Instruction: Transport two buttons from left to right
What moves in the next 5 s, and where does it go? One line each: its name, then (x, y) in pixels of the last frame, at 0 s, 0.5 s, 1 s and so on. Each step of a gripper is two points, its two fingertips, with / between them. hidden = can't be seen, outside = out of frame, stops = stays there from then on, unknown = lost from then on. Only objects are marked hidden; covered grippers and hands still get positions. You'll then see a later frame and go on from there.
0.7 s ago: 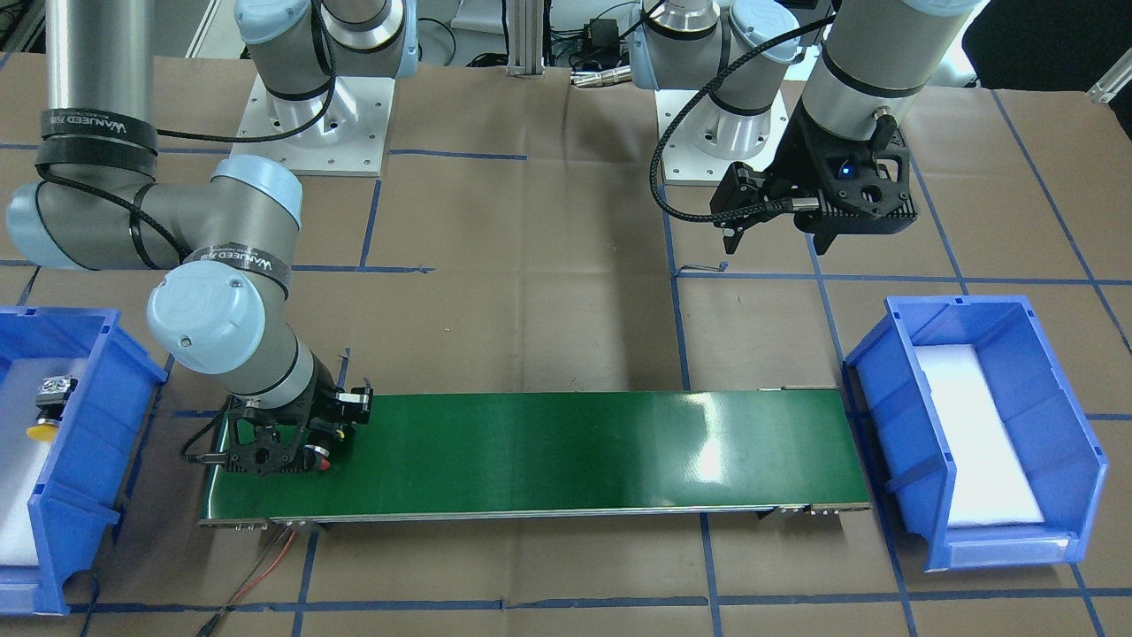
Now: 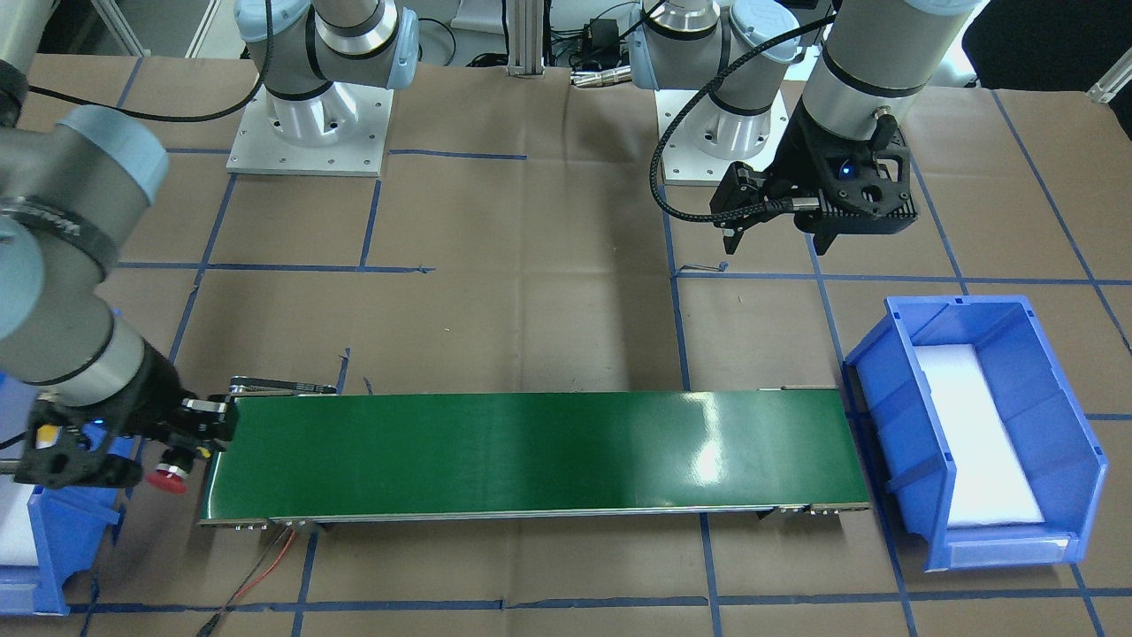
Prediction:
red push button: (173, 469) hidden hidden hidden hidden hidden (21, 476) stops
robot's right gripper: (224, 440)/(186, 439) (34, 449)/outside outside outside (24, 458)/outside (43, 457)/(7, 464) (43, 463)/outside (29, 462)/outside outside (112, 364)/(9, 372) (270, 264)/(179, 256)

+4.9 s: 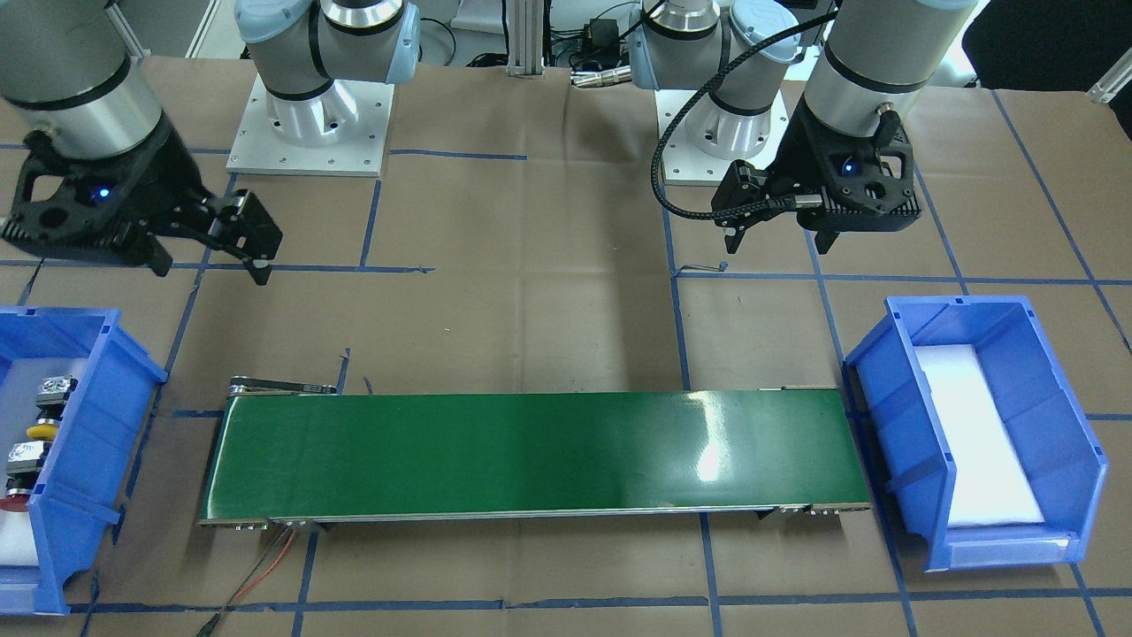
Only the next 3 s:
robot's right gripper: (260, 274)/(169, 266) (296, 219)/(205, 211) (327, 211)/(237, 206) (333, 213)/(244, 209) stops

